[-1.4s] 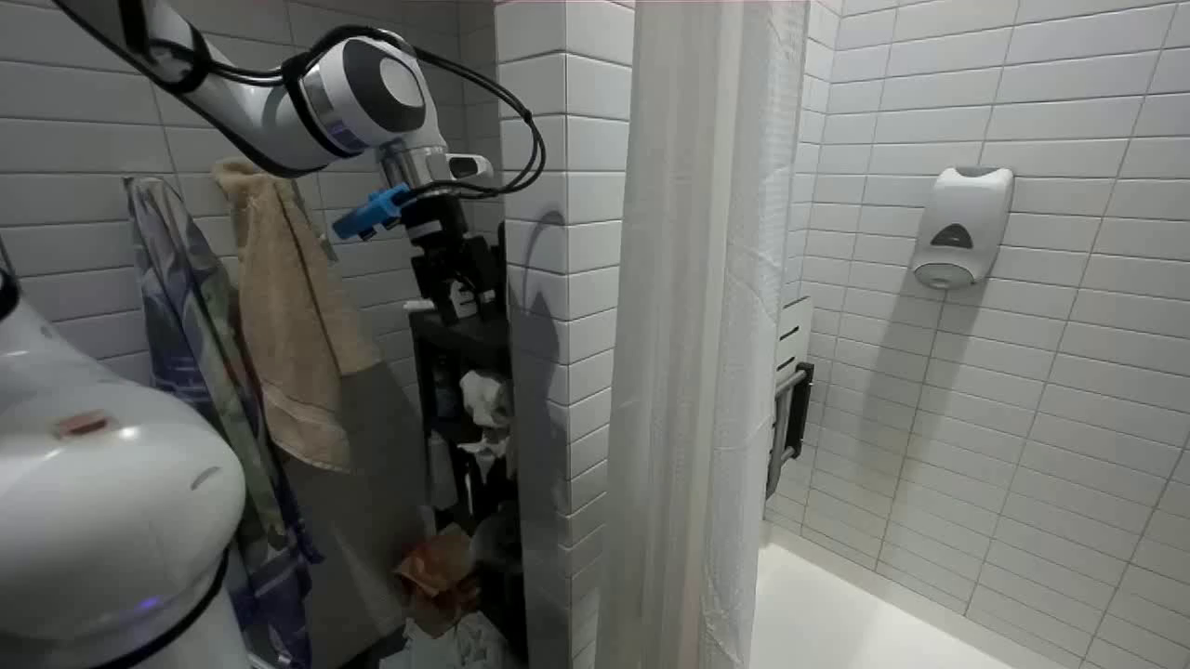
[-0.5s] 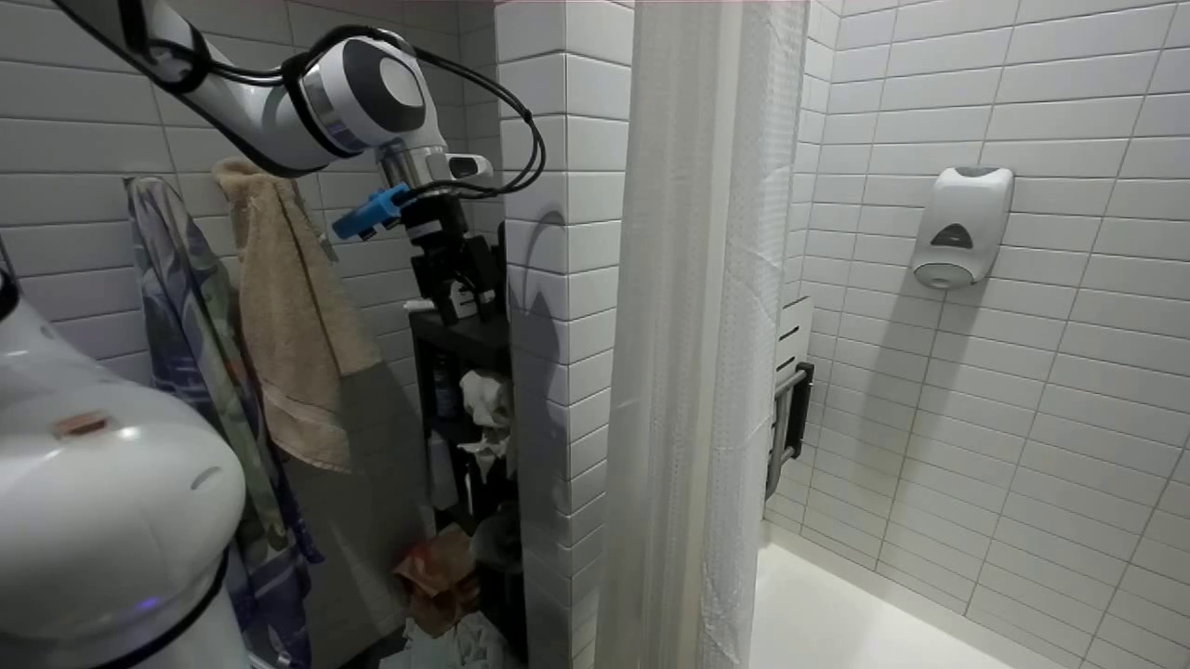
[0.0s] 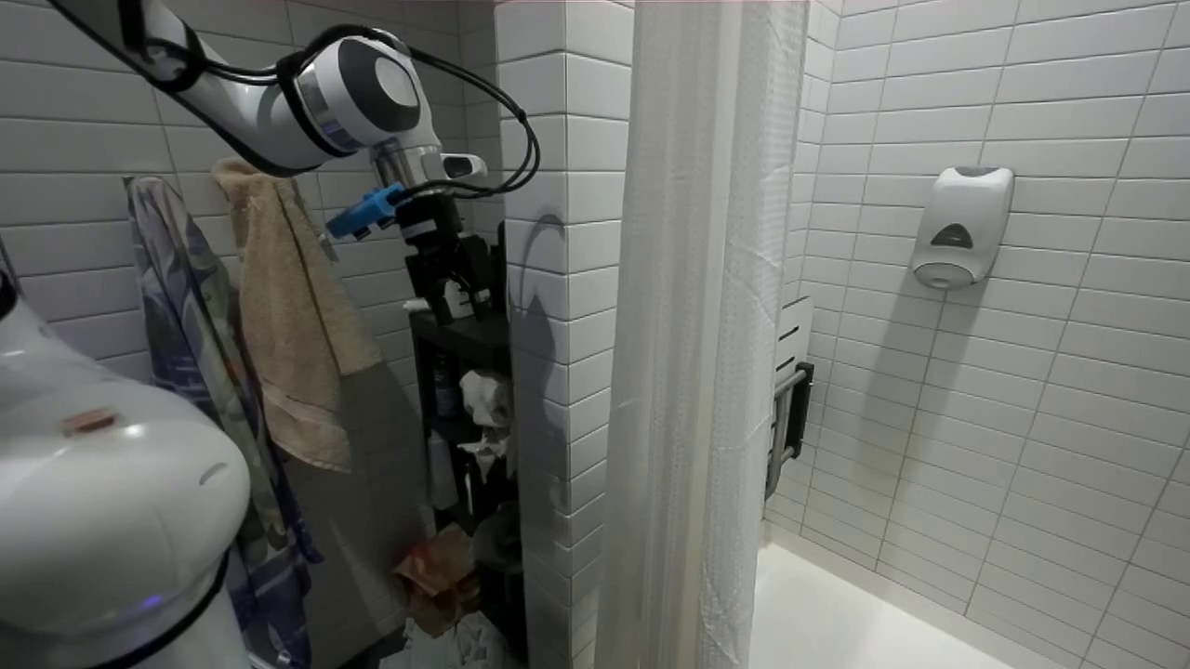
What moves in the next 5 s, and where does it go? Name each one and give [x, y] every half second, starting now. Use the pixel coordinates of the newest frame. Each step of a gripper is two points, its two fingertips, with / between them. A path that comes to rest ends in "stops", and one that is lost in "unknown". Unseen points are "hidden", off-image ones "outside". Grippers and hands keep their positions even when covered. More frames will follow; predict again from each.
gripper: [484, 320]/[448, 325] [436, 315]/[399, 319] [404, 293]/[368, 287] [370, 257]/[329, 245] [298, 256]/[246, 241] [267, 213]/[209, 197] [224, 187]/[159, 172] [232, 166]/[168, 154] [232, 167]/[168, 154] [207, 118]/[139, 105] [184, 89]/[113, 78]

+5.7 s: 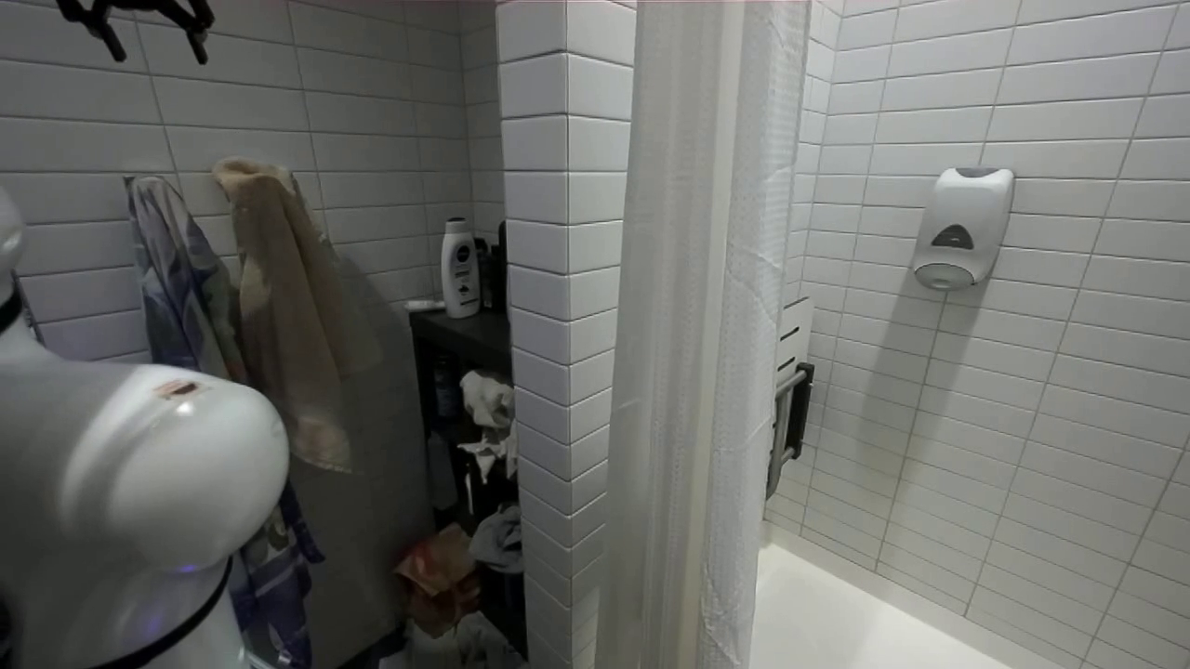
gripper: [203, 64]/[128, 62] [198, 90]/[117, 86] [211, 129]/[134, 121] [220, 125]/[145, 118] [220, 126]/[144, 119] [229, 120]/[155, 113] [256, 119]/[189, 115] [243, 123]/[175, 116] [237, 133]/[169, 125] [244, 140]/[181, 134] [251, 142]/[191, 137]

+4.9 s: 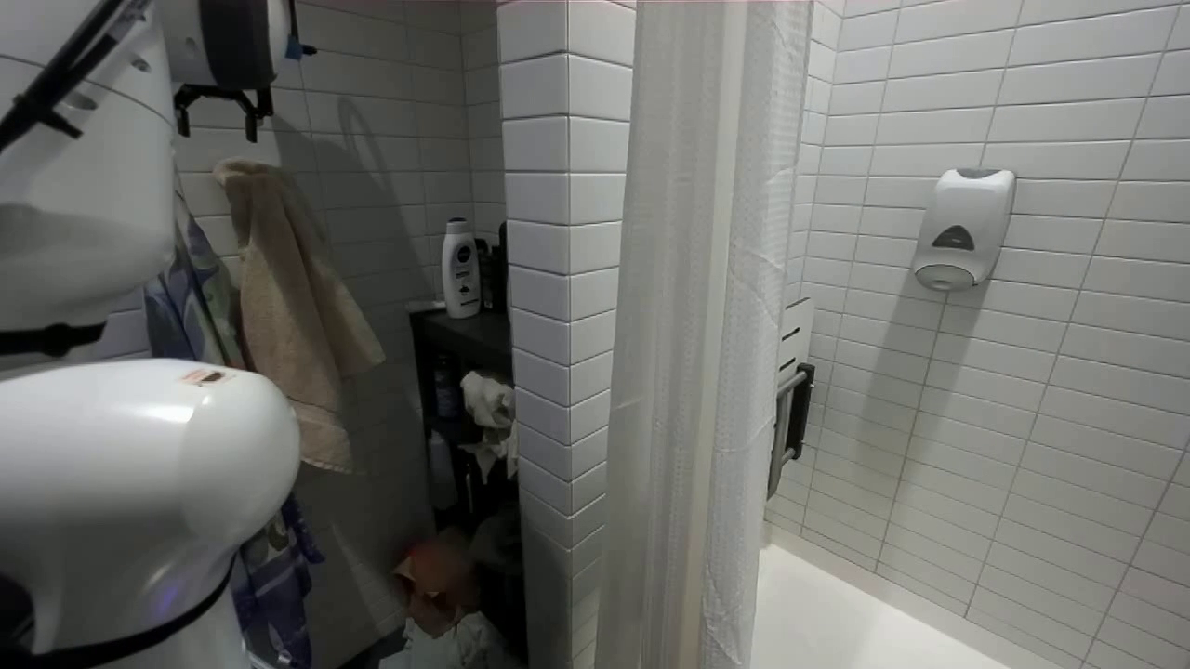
gripper: [250, 142]/[188, 137] [266, 150]/[207, 146] [276, 165]/[220, 163] [275, 177]/[219, 176] [263, 174]/[208, 174] [255, 171]/[202, 174] [271, 173]/[220, 177] [277, 175]/[227, 180] [274, 177]/[224, 183] [276, 180]/[226, 185] [276, 181]/[239, 186]

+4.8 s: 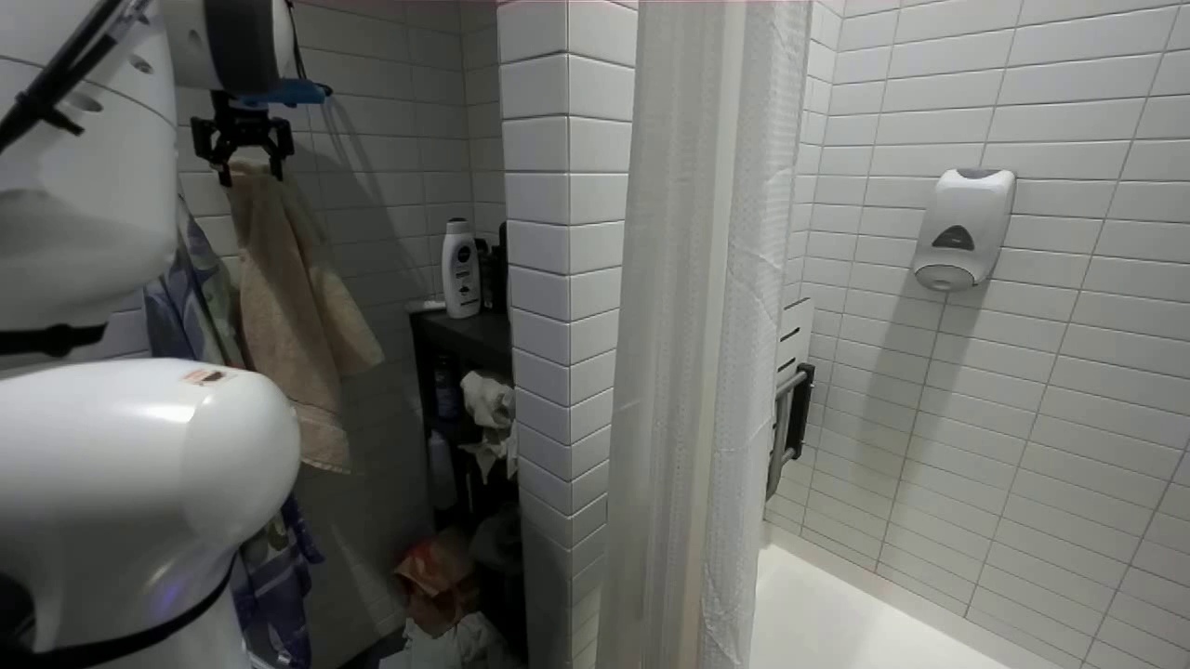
gripper: [276, 181]/[229, 186] [276, 181]/[255, 184] [275, 181]/[256, 184] [270, 168]/[250, 171] [246, 122]/[227, 125] [250, 124]/[221, 128] [261, 130]/[210, 138] [254, 141]/[204, 150] [262, 147]/[213, 156] [267, 161]/[219, 170] [269, 172]/[221, 181]

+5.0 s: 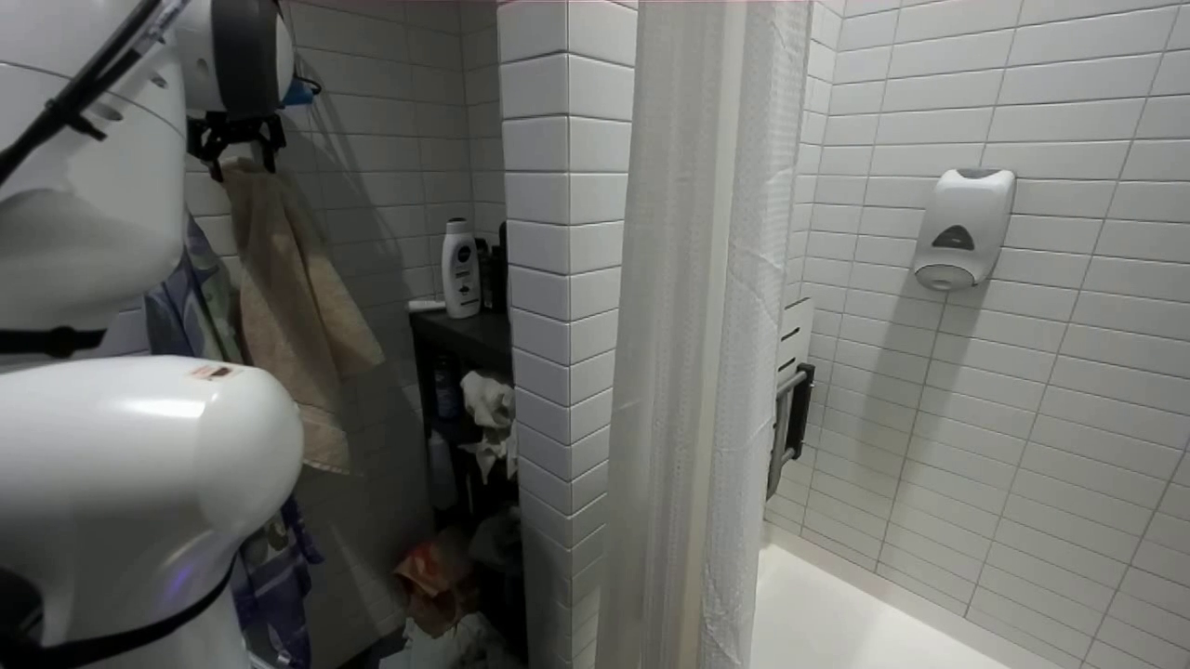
beige towel: [297, 318] [297, 318] [296, 318] [293, 302] [295, 262] [310, 223] [338, 187] [354, 162] [368, 173] [385, 182] [344, 213]
gripper: [269, 172]/[221, 181] [262, 175]/[230, 181] [260, 174]/[250, 176] [257, 152]/[249, 153] [269, 101]/[260, 102] [298, 42]/[289, 45] outside outside outside outside [302, 7]/[294, 12]

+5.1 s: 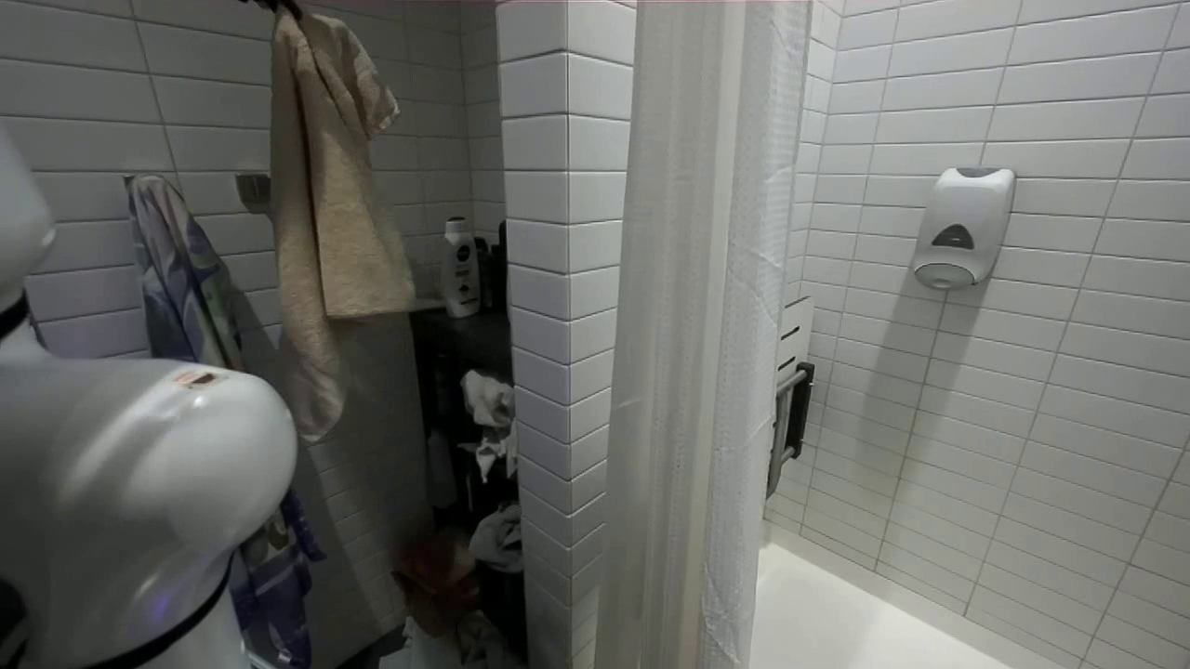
beige towel: [337, 217] [319, 270] [369, 284] [389, 283] [426, 289] [430, 286] [435, 312] [425, 330] [424, 265] [423, 208] [413, 190]
gripper: [299, 18]/[291, 23] [312, 81]/[304, 85] [336, 110]/[328, 114] [378, 114]/[372, 118] [403, 124]/[397, 128] [427, 137]/[422, 141] [426, 161]/[420, 165] [415, 183]/[409, 187] [408, 131]/[402, 134] [401, 40]/[395, 45] outside

